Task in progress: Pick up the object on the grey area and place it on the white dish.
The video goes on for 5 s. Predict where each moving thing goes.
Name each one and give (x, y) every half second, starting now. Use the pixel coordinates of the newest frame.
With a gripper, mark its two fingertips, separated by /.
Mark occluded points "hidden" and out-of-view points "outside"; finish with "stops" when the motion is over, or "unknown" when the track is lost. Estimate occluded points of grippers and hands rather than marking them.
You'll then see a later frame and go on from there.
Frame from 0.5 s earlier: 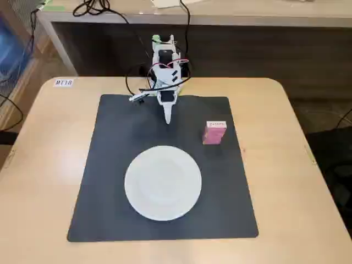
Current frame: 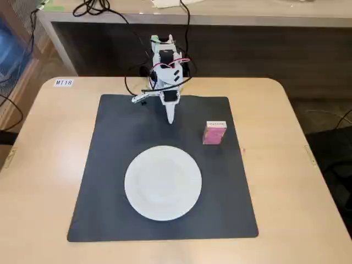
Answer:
small pink box: (215, 133) (215, 133) (215, 133) (215, 133) (215, 133) (214, 133) (214, 133) (210, 138) (176, 158) (164, 159) (163, 160)
white robot gripper: (171, 123)/(171, 120) (197, 114)/(196, 111) (223, 105)/(221, 102) (227, 113)/(223, 107) (226, 125)/(220, 115) (221, 136)/(215, 123) (214, 144)/(211, 132) (211, 146)/(208, 140) (177, 166)/(176, 159) (164, 167)/(164, 160) (167, 181)/(163, 160)

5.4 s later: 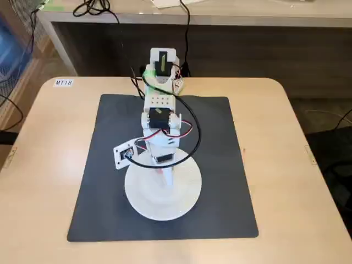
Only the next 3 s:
white robot gripper: (170, 185)/(163, 158) (168, 177)/(161, 151) (163, 142)/(162, 138) (162, 127)/(162, 123) (163, 123)/(163, 120) (164, 126)/(164, 123) (164, 126)/(164, 123)

